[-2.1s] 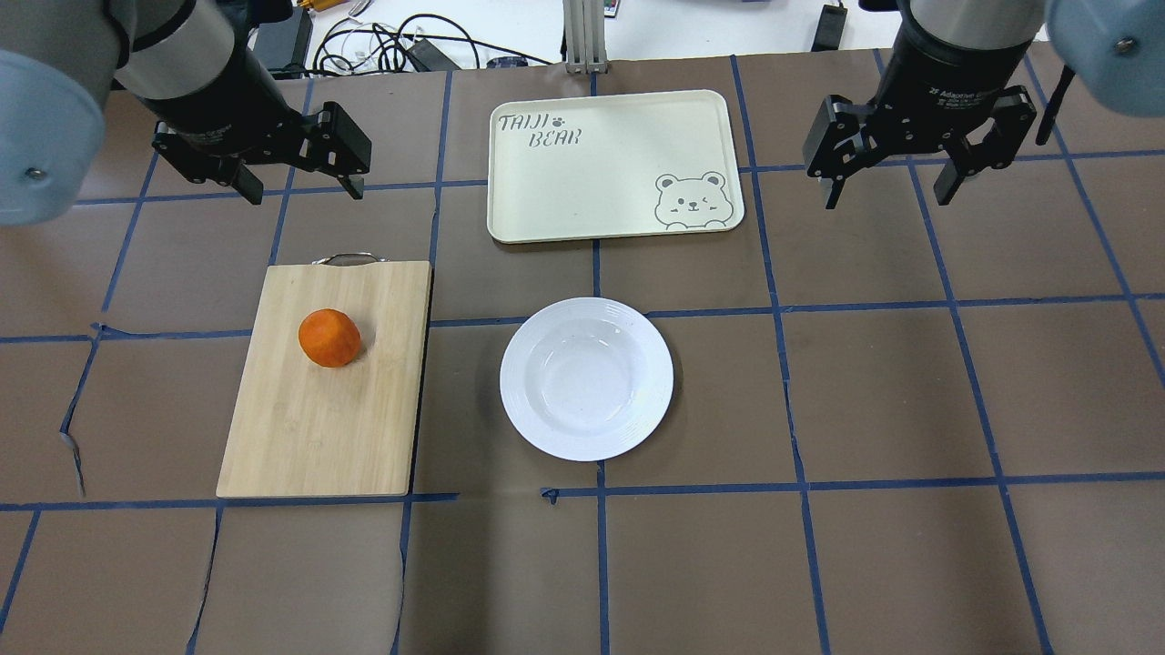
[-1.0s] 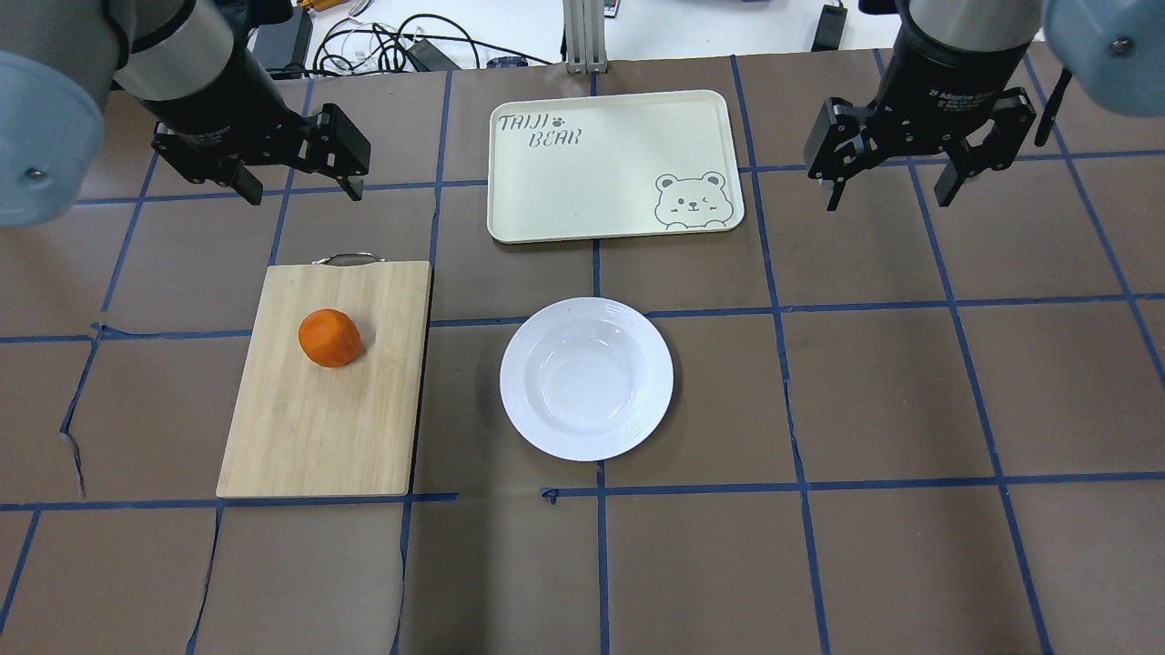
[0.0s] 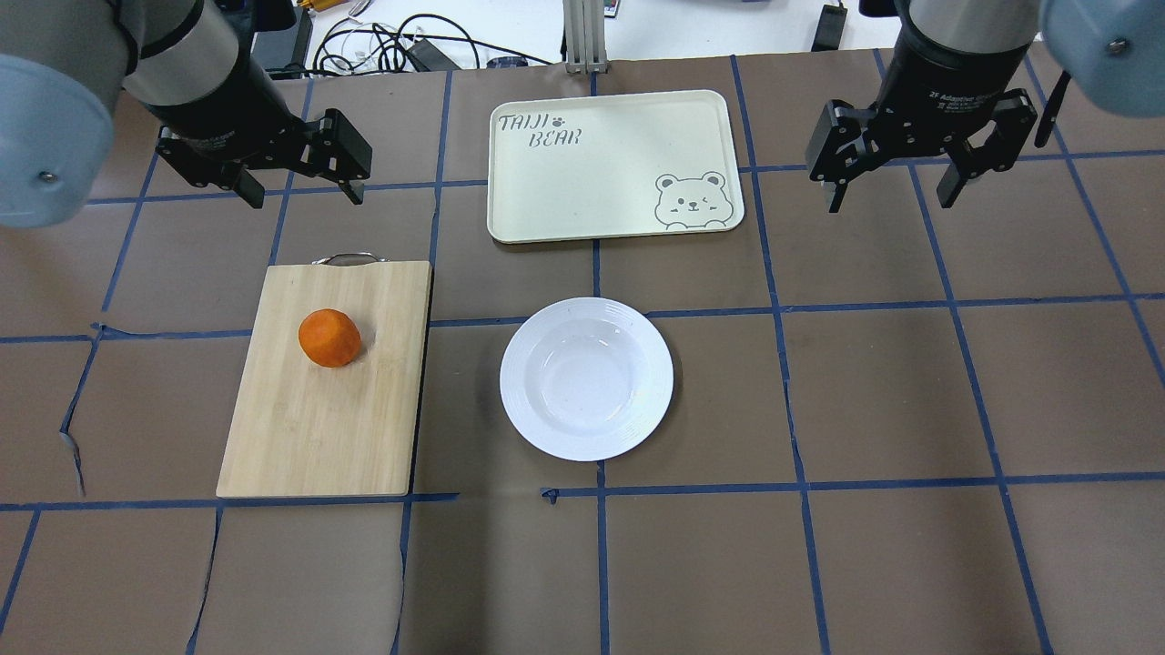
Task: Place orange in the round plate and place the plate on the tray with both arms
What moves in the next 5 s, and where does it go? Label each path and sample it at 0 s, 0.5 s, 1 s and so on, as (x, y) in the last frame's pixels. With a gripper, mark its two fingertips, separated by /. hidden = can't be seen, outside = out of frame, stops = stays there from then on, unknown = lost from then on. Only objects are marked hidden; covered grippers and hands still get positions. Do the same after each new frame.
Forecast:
orange: (329, 338) (329, 338) (329, 338) (329, 338) (329, 338) (334, 335) (366, 329) (454, 344) (542, 358) (588, 366) (588, 366)
robot's left gripper: (264, 200)/(355, 195) (261, 198)/(353, 192) (264, 229)/(346, 223) (279, 291)/(349, 291) (303, 322)/(367, 323) (317, 335)/(370, 337) (372, 318)/(423, 317) (493, 352)/(546, 341) (560, 367)/(615, 349) (495, 312)/(562, 293) (397, 213)/(472, 198)
robot's right gripper: (835, 205)/(937, 201) (835, 205)/(937, 201) (835, 205)/(937, 201) (835, 205)/(937, 201) (835, 210)/(936, 206) (834, 212)/(935, 208) (830, 212)/(930, 209) (831, 213)/(931, 210) (836, 217)/(935, 213) (834, 226)/(932, 223) (786, 254)/(868, 252)

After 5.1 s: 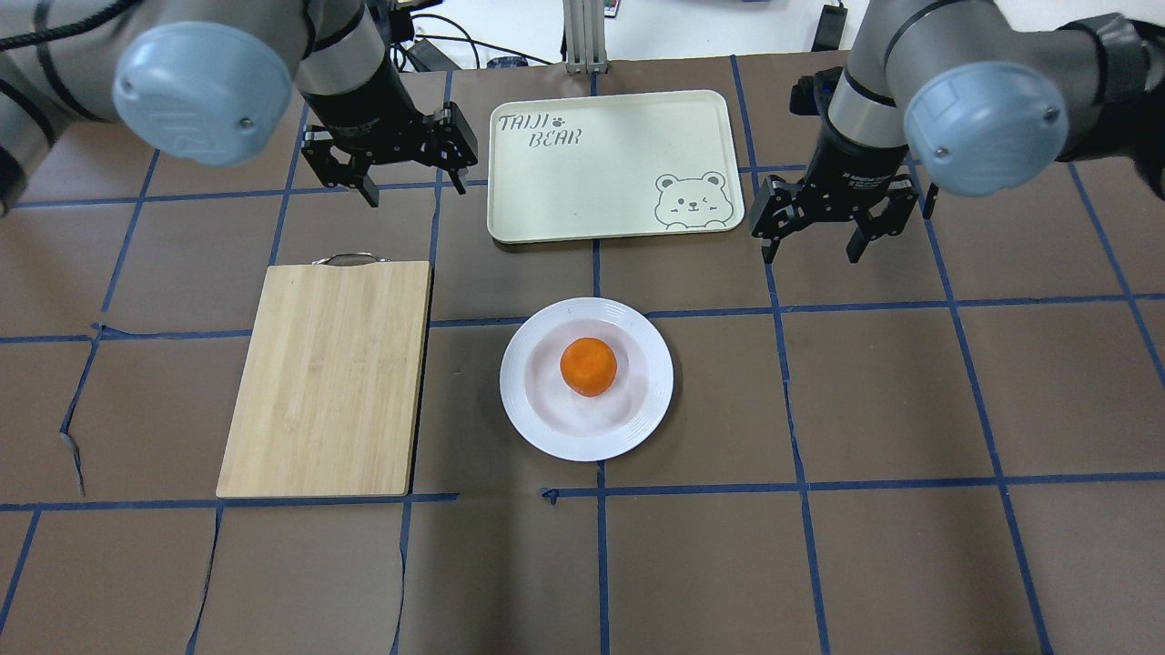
orange: (588, 366) (588, 366) (588, 366) (588, 366) (588, 366) (580, 363) (563, 340) (562, 326) (557, 330) (566, 292) (572, 235)
white round plate: (586, 378) (586, 378) (586, 378) (586, 378) (586, 378) (577, 375) (577, 375) (582, 359) (590, 330) (600, 294) (602, 243)
robot's left gripper: (384, 201)/(461, 188) (338, 175)/(429, 163) (315, 202)/(409, 191) (274, 193)/(367, 185) (255, 213)/(351, 208) (257, 223)/(353, 217) stops
robot's right gripper: (774, 256)/(853, 256) (703, 269)/(766, 277) (654, 297)/(707, 309) (632, 314)/(681, 324) (617, 326)/(656, 333) (624, 336)/(646, 338) (628, 339)/(642, 339) (631, 305)/(642, 305) (632, 282)/(638, 282) (646, 245)/(650, 247) (654, 203)/(657, 206)

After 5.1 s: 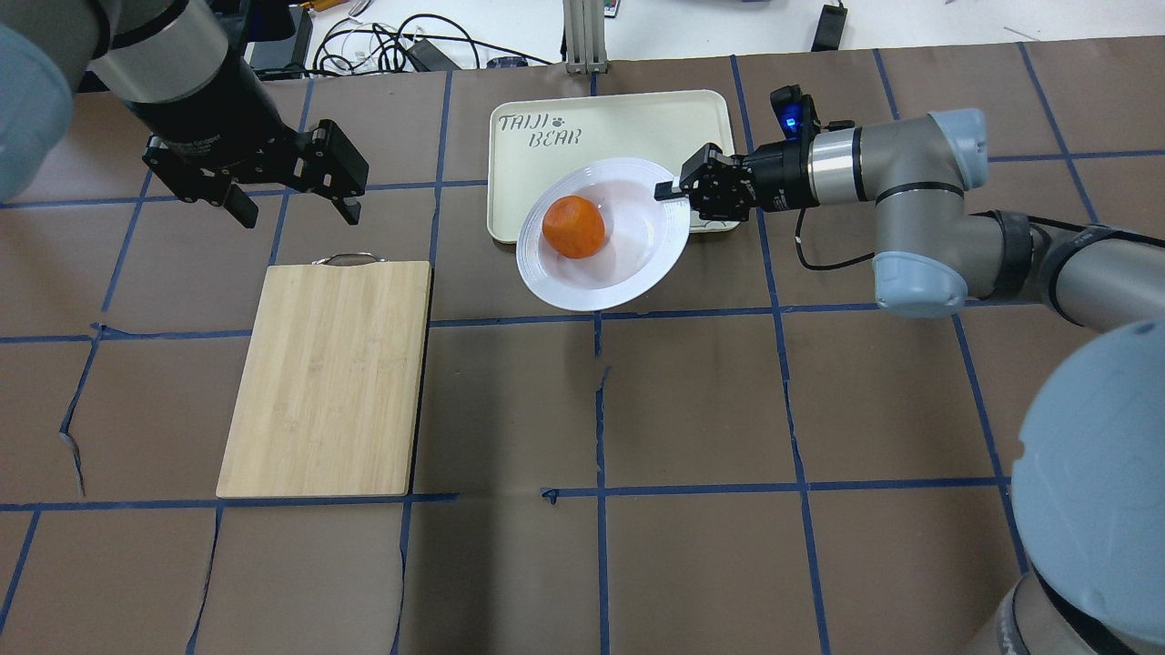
orange: (573, 226) (580, 190) (587, 154) stops
white round plate: (603, 235) (608, 197) (613, 160) (609, 149) (603, 158) stops
robot's right gripper: (658, 190)/(661, 194) (665, 123)/(667, 126) (665, 107)/(667, 110) (655, 116)/(657, 119) (653, 118)/(662, 130) (670, 75)/(702, 105) (700, 68)/(752, 98) (756, 110)/(829, 131) (786, 168)/(875, 177) (798, 176)/(894, 183) (803, 174)/(902, 182)

